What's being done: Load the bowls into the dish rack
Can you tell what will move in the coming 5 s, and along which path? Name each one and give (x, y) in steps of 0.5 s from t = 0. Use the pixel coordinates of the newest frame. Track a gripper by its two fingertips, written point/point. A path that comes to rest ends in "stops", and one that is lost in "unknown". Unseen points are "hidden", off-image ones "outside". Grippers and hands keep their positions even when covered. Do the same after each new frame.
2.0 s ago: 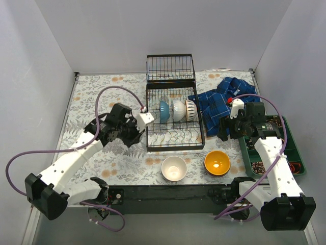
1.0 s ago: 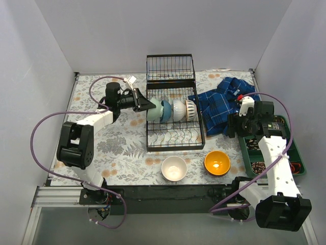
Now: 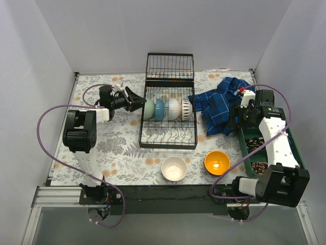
beige bowl with white inside: (174, 169) (174, 169) (174, 169) (174, 169) (174, 169) (175, 167) (184, 147) (183, 120) (191, 122) (192, 125) (190, 130)
robot's left gripper: (144, 105)/(146, 100) (132, 97)/(139, 92) (150, 113)/(153, 124) (171, 160)/(170, 173) (178, 169)/(177, 183) (175, 177)/(175, 180) (180, 160)/(180, 162) (187, 126)/(188, 126) (194, 120)/(195, 119) (193, 120)/(194, 119) (191, 125)/(191, 124)
robot's right gripper: (228, 126)/(242, 125) (229, 125)/(243, 123) (229, 125)/(243, 123) (231, 119)/(246, 115) (235, 116)/(251, 112) (237, 116)/(254, 112) (236, 117)/(252, 113) (236, 118)/(251, 115) (238, 110)/(253, 107) (239, 111)/(254, 108) (238, 113)/(253, 110)

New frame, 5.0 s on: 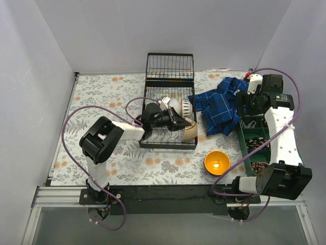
beige bowl with white inside: (190, 130) (192, 128) (192, 129) (196, 126) (193, 128) (189, 129) stops
plain orange bowl: (217, 163) (217, 163) (217, 163) (217, 163) (217, 163) (217, 163) (217, 163) (217, 163) (217, 163) (215, 169) (203, 169)
patterned bowl with blue inside: (216, 164) (216, 164) (216, 164) (216, 164) (216, 164) (216, 164) (216, 164) (216, 164) (216, 164) (214, 171) (205, 171)
red patterned bowl: hidden hidden hidden hidden hidden hidden hidden hidden hidden (213, 172) (205, 173)
robot's left gripper: (191, 125)/(191, 124) (193, 124)/(193, 124) (192, 126)/(192, 125) (195, 123)/(195, 122) (193, 126)/(193, 126) (188, 129)/(189, 127) (174, 126)/(181, 122) (134, 116)/(145, 117) (114, 114)/(127, 116) (109, 112)/(122, 115) (102, 111)/(116, 113)
robot's right gripper: (238, 113)/(253, 110) (237, 116)/(252, 113) (237, 119)/(252, 116) (237, 119)/(252, 116) (234, 121)/(248, 117) (233, 121)/(247, 116) (232, 123)/(246, 117) (225, 148)/(232, 136) (225, 165)/(228, 153) (215, 165)/(216, 161) (198, 161)/(198, 160)

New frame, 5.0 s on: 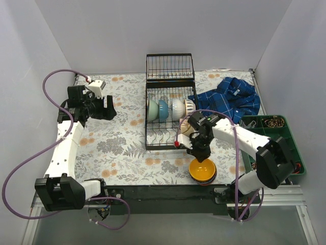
plain orange bowl: (202, 169) (197, 172) (202, 171) (198, 166) (201, 168) (206, 173) (209, 175) stops
robot's left gripper: (103, 111)/(116, 113) (102, 113)/(116, 115) (105, 112)/(118, 114) (106, 112)/(118, 114) (107, 112)/(120, 114) (107, 113)/(120, 115) (108, 112)/(121, 114) (117, 101)/(129, 107) (160, 125)/(166, 138) (197, 157)/(192, 173) (209, 168)/(207, 180)
robot's right gripper: (199, 161)/(199, 160) (193, 163)/(192, 162) (199, 161)/(199, 159) (203, 161)/(202, 154) (207, 163)/(205, 155) (214, 169)/(212, 161) (215, 169)/(213, 161) (215, 164)/(214, 155) (230, 114)/(237, 108) (249, 102)/(262, 100) (251, 108)/(264, 107)

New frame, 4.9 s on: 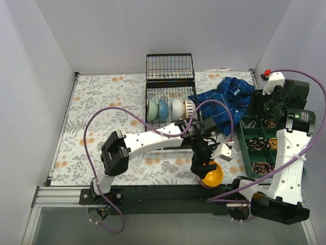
plain orange bowl: (211, 174) (211, 174) (211, 173) (213, 172) (214, 172) hidden hidden hidden (120, 121) (121, 124) (120, 127)
robot's left gripper: (208, 165)/(204, 179) (218, 178)/(218, 191) (215, 181)/(217, 189) (216, 182)/(217, 186) (215, 181)/(215, 183) (219, 174)/(219, 176) (217, 157)/(218, 159) (174, 115)/(175, 117) (131, 123)/(132, 125) (130, 130)/(131, 131) (125, 132)/(127, 133)
robot's right gripper: (248, 109)/(260, 107) (258, 103)/(272, 104) (261, 103)/(276, 105) (259, 107)/(273, 108) (259, 107)/(272, 108) (258, 107)/(272, 108) (258, 107)/(271, 108) (256, 108)/(269, 110) (250, 114)/(263, 116) (250, 114)/(263, 116) (248, 118)/(261, 120)

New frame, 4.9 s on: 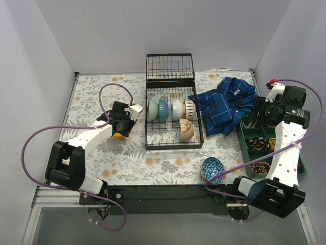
plain orange bowl: (120, 127) (118, 126) (142, 111) (164, 118) (169, 125) (171, 131) (175, 131) (175, 131) (173, 131) stops
robot's left gripper: (127, 131)/(129, 132) (125, 132)/(126, 133) (147, 108)/(148, 109) (165, 121)/(166, 121) (168, 122)/(168, 122) (171, 127)/(172, 126) (175, 125)/(176, 124) (175, 125)/(176, 124) (168, 127)/(173, 121) (145, 127)/(154, 126) (191, 138)/(185, 152)
robot's right gripper: (248, 118)/(261, 119) (248, 119)/(261, 121) (248, 119)/(261, 121) (253, 118)/(267, 119) (255, 121)/(268, 122) (254, 123)/(268, 124) (253, 126)/(267, 127) (253, 126)/(267, 127) (252, 125)/(266, 126) (253, 123)/(267, 122) (248, 123)/(261, 122)

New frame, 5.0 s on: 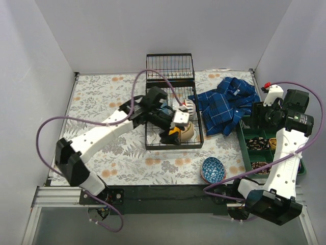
patterned bowl with blue inside: (213, 170) (213, 170) (213, 170) (213, 170) (213, 170) (213, 169) (219, 163) (223, 159) hidden hidden hidden
red patterned bowl: (212, 172) (212, 172) (212, 172) (212, 172) (212, 172) (213, 172) (215, 168) (218, 166) stops
robot's left gripper: (184, 131)/(181, 145) (204, 162)/(193, 172) (207, 170)/(198, 176) (206, 169)/(202, 171) (204, 171)/(199, 172) (203, 174)/(200, 175) (208, 172)/(207, 173) (217, 164)/(216, 165) (198, 129)/(198, 130) (162, 114)/(163, 115) (157, 112)/(158, 111)
robot's right gripper: (248, 123)/(262, 122) (249, 123)/(262, 122) (249, 125)/(262, 124) (248, 127)/(262, 126) (248, 127)/(261, 126) (249, 127)/(262, 127) (249, 127)/(262, 127) (249, 127)/(262, 127) (248, 124)/(260, 124) (249, 127)/(261, 127) (255, 128)/(267, 128)

